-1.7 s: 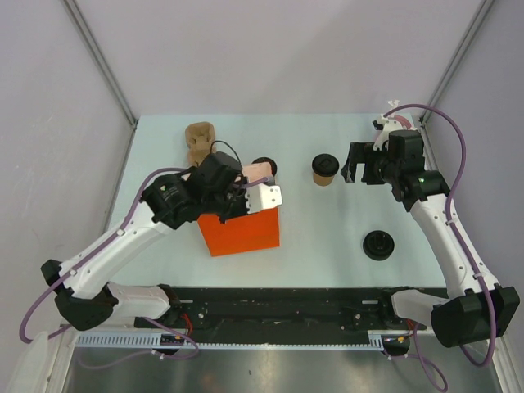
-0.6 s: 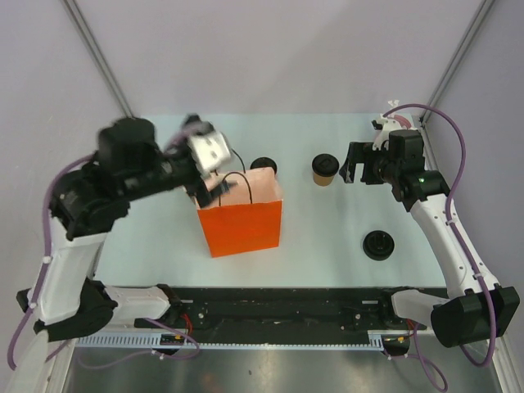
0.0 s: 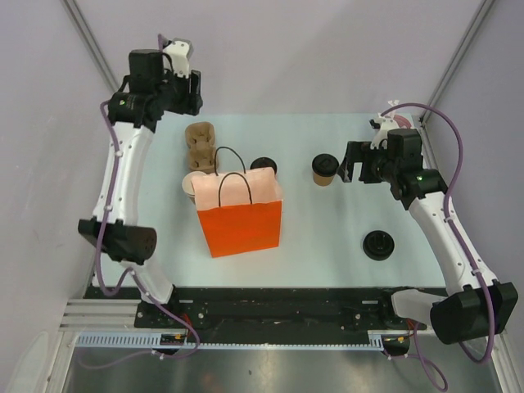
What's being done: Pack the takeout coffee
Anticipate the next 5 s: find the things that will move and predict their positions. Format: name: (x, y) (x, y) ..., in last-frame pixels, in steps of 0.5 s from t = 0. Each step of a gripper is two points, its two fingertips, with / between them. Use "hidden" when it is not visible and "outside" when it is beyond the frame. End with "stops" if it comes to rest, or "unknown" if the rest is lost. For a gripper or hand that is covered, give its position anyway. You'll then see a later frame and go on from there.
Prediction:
robot's left gripper: (183, 97)/(202, 102) (194, 125)/(206, 127) (188, 141)/(200, 142) (188, 146)/(199, 147) (189, 147)/(197, 149) (188, 150)/(196, 151) (190, 155)/(192, 155) (188, 148)/(190, 149) (185, 146)/(190, 147) (186, 142)/(200, 148) (192, 133)/(203, 136)
robot's right gripper: (339, 170)/(366, 169) (337, 175)/(363, 173) (337, 178)/(363, 177) (337, 179)/(363, 177) (337, 179)/(363, 177) (336, 179)/(363, 177) (337, 179)/(363, 177) (336, 179)/(362, 177) (336, 179)/(362, 177) (334, 180)/(360, 178) (333, 182)/(358, 180)

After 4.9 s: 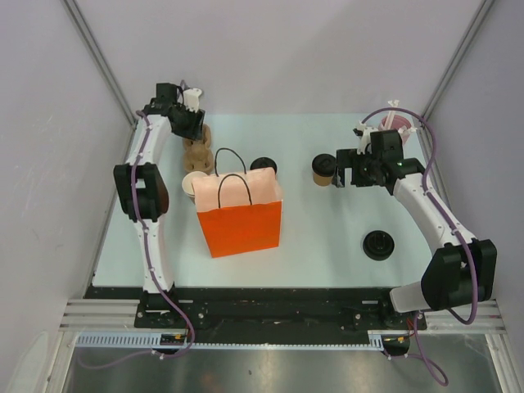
brown pulp cup carrier: (197, 148) (197, 149) (197, 149) (196, 149) (187, 146) (180, 141) (193, 146) stops
robot's left gripper: (191, 134)/(202, 138) (204, 142)/(212, 145) (202, 143)/(212, 146) (207, 145)/(207, 145) (195, 132)/(195, 132) (187, 124)/(187, 124) (209, 139)/(209, 139) (200, 136)/(213, 140) (194, 127)/(208, 135) (173, 159)/(182, 167) (178, 161)/(184, 171)

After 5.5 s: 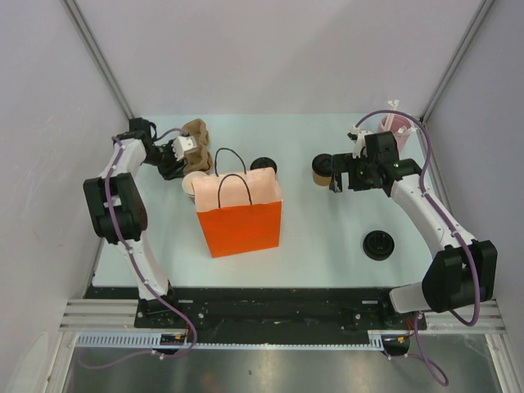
robot's left gripper: (180, 165)/(184, 176) (187, 165)/(190, 175) (194, 168)/(194, 169) (195, 159)/(195, 159) (197, 159)/(198, 161) (197, 158)/(199, 161) (198, 156)/(198, 156) (197, 155)/(197, 155) (195, 150)/(195, 150) (194, 144)/(194, 144) (194, 145)/(194, 145)

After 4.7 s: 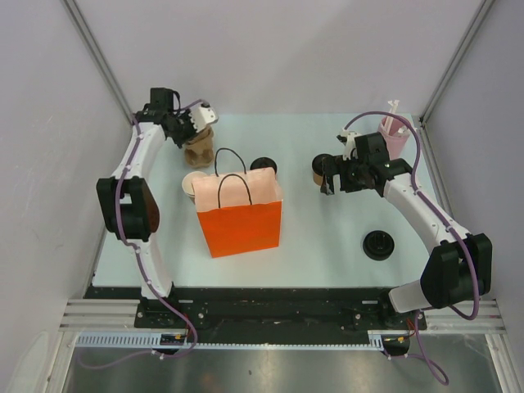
robot's left gripper: (193, 138)/(193, 138) (191, 149)/(191, 149) (187, 135)/(187, 135) (188, 144)/(188, 144) (186, 137)/(186, 137) (185, 136)/(185, 136) (186, 137)/(186, 137) (189, 139)/(189, 139) (190, 139)/(190, 139) (190, 142)/(190, 142) (191, 144)/(191, 144)
robot's right gripper: (322, 190)/(347, 185) (321, 190)/(346, 185) (321, 190)/(346, 185) (321, 189)/(346, 185) (311, 150)/(335, 150) (259, 102)/(277, 104) (227, 108)/(235, 108) (218, 122)/(218, 122) (212, 141)/(212, 141) (210, 141)/(210, 141) (207, 139)/(207, 139)

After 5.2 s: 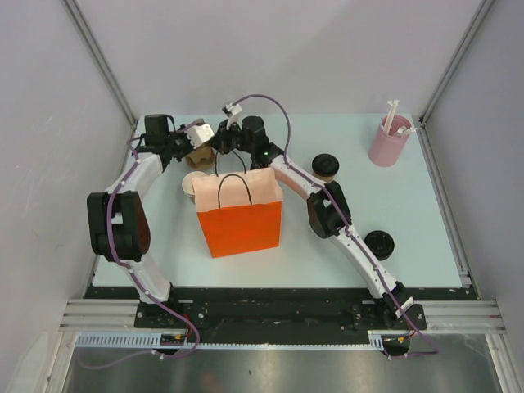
robot's left gripper: (191, 144)/(191, 144) (190, 143)/(190, 143) (187, 136)/(187, 136) (187, 141)/(187, 141) (192, 150)/(197, 157) (198, 157)/(199, 157) (197, 154)/(198, 155) (196, 152)/(198, 156) (196, 153)/(199, 158) (198, 156)/(204, 165) (201, 163)/(201, 163)
robot's right gripper: (206, 142)/(206, 142) (208, 147)/(208, 147) (209, 147)/(209, 147) (209, 149)/(209, 149) (207, 152)/(207, 152) stops

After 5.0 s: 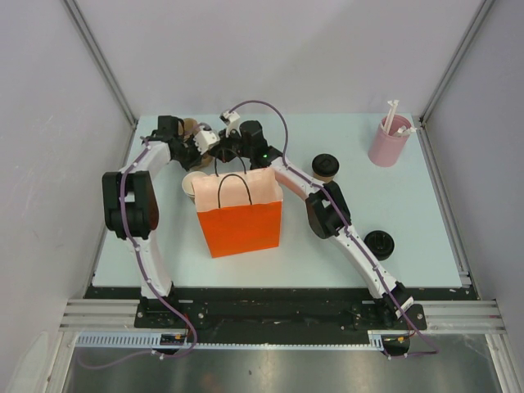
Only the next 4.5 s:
brown pulp cup carrier: (195, 142) (194, 141) (193, 140) (193, 140) (194, 141) (194, 141) (195, 141) (193, 140) (185, 139) (181, 140)
robot's left gripper: (200, 163)/(200, 163) (200, 157)/(200, 157) (200, 154)/(200, 154) (199, 154)/(199, 154) (201, 156)/(202, 158) (205, 154)/(206, 156) (206, 154)/(206, 154) (204, 149)/(204, 149) (192, 131)/(192, 131) (192, 133)/(192, 133)

